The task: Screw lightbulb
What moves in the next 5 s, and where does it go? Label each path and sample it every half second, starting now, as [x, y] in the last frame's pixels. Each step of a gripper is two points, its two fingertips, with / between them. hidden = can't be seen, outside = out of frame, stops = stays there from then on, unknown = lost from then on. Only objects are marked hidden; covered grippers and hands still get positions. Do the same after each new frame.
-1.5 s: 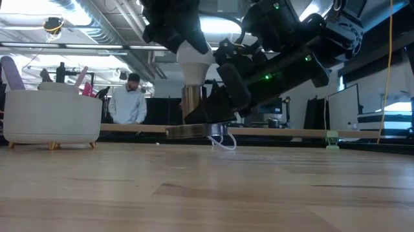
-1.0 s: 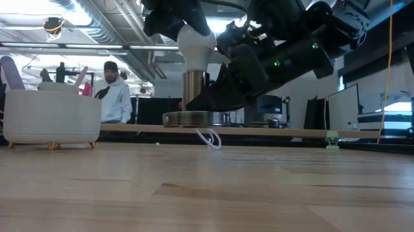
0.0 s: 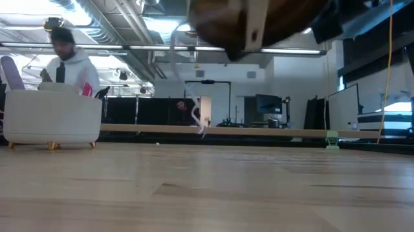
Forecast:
white light bulb: hidden hidden hidden hidden [192, 3] [191, 9] [210, 37] [209, 58] [208, 61] [208, 63] [208, 66]
metal lamp base with white cord: [257, 10] [253, 7] [250, 4] [236, 32] [220, 68] [212, 85] [225, 116] [220, 132] [218, 133] [216, 134] [214, 134]
robot's left gripper: outside outside outside outside [233, 4]/outside [232, 17]/outside [234, 21]/outside [208, 22]/outside [186, 43]/[206, 19] [192, 60]/[216, 38] [199, 61]/[225, 38]
robot's right gripper: outside outside outside outside/[207, 14] [215, 63]/[204, 77] [210, 90]/[205, 95] [219, 119]/[215, 120] [213, 139]/[211, 137] [209, 139]/[209, 137] [210, 140]/[210, 137] [210, 144]/[210, 140]

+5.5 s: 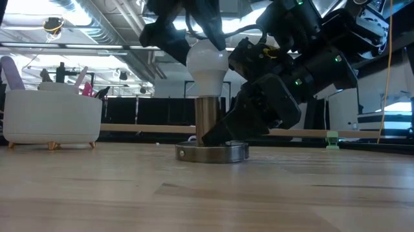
white light bulb: [208, 67] [207, 67] [209, 60] [215, 42] hidden hidden hidden hidden hidden hidden hidden
metal lamp base with white cord: [212, 135] [212, 135] [216, 130] [226, 118] hidden hidden hidden [334, 2] [322, 3] [299, 4] [289, 7]
robot's left gripper: [199, 70]/[223, 50] [202, 68]/[223, 53] [204, 66]/[218, 53] [213, 54]/[222, 35] [244, 13]/outside outside outside outside outside outside outside
robot's right gripper: [208, 146]/[208, 143] [208, 145]/[208, 143] [207, 143]/[207, 142] [217, 120]/[212, 126] [263, 47]/[237, 73] outside/[280, 5] outside outside outside outside outside

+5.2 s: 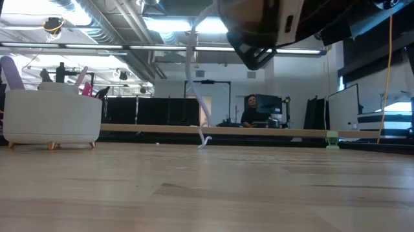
white light bulb: hidden hidden [208, 5] [208, 20] [207, 34] [205, 43] [204, 42] [205, 41] [207, 41] [207, 41] hidden
metal lamp base with white cord: [285, 8] [251, 26] [228, 77] [224, 86] [221, 95] [222, 103] [221, 102] [220, 102] [220, 101] [223, 88] [232, 54]
robot's left gripper: outside outside [239, 7]/outside [228, 28]/[230, 11] [214, 28]/[228, 5] [202, 35]/[219, 12] [201, 47]/[220, 25] [201, 57]/[219, 34] [204, 55]/[218, 38] [206, 54]/[216, 38] [213, 23]/outside
robot's right gripper: outside outside/[221, 30] [225, 76]/[218, 85] [222, 96]/[219, 98] [216, 101]/[217, 101] [216, 108]/[217, 107] [215, 107]/[216, 106] [215, 106]/[216, 105] [214, 106]/[215, 105] [213, 105]/[214, 104] [222, 64]/[212, 78]

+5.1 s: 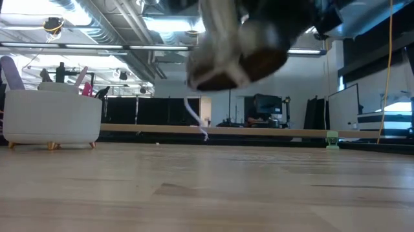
metal lamp base with white cord: [234, 47] hidden hidden hidden [226, 1] [227, 2] [243, 6] [256, 30] [252, 66] [248, 102] [245, 137]
robot's left gripper: [217, 5]/outside outside outside outside outside outside outside outside [218, 53]/[227, 36] [229, 112]/[243, 102] [227, 119]/[240, 110]
robot's right gripper: [232, 36]/[216, 57] outside outside outside outside outside outside/[231, 8] [253, 30]/[244, 40] [257, 91]/[252, 94] [248, 129]/[244, 128] [242, 145]/[236, 142]

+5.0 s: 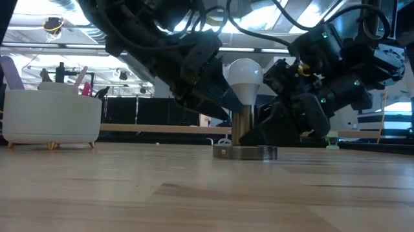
white light bulb: [245, 81] [249, 80] [252, 81] [252, 80] [250, 75] [255, 52] [259, 29] [259, 25] [261, 23] hidden hidden
metal lamp base with white cord: [245, 137] [248, 137] [252, 137] [250, 136] [246, 129] [248, 108] [250, 87] [251, 83] [252, 82] [256, 70] [261, 54]
robot's left gripper: [227, 119]/[240, 110] [224, 123]/[237, 113] [253, 132]/[269, 126] [250, 139]/[261, 135] [242, 135]/[250, 133] [250, 110]/[258, 108] [251, 83]/[259, 77] [250, 87]/[258, 81] [251, 85]/[259, 80] [268, 54]/[271, 36] [271, 43]/[272, 20]
robot's right gripper: [242, 145]/[236, 142] [249, 127]/[240, 126] [274, 114]/[262, 115] [274, 86]/[263, 91] [274, 42]/[263, 54] [282, 16]/[272, 43] outside/[276, 29] [261, 14]/[257, 40] [262, 20]/[256, 40] outside/[264, 7] outside

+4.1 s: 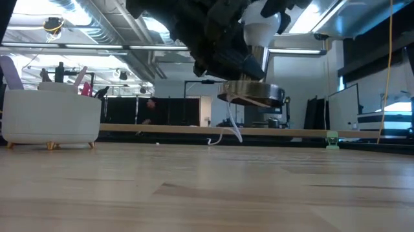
white light bulb: [261, 22] hidden hidden hidden [274, 3] [255, 24] [247, 34] stops
metal lamp base with white cord: [252, 82] [257, 66] [262, 51] [264, 41] [264, 61] [245, 77] [236, 84] [234, 85] stops
robot's left gripper: [253, 83]/[261, 77] [270, 48]/[272, 28] [272, 41]/[273, 19] [269, 46]/[270, 23] [268, 63]/[273, 48] [245, 78]/[256, 73] [235, 82]/[246, 79] [231, 87]/[242, 83] [231, 86]/[242, 83] stops
robot's right gripper: [264, 17]/[257, 36] outside outside outside outside/[276, 8] [307, 18]/[291, 35] [273, 17]/[267, 33] [270, 20]/[265, 42] [257, 13]/[255, 38] [256, 22]/[251, 43] [249, 19]/[248, 40]

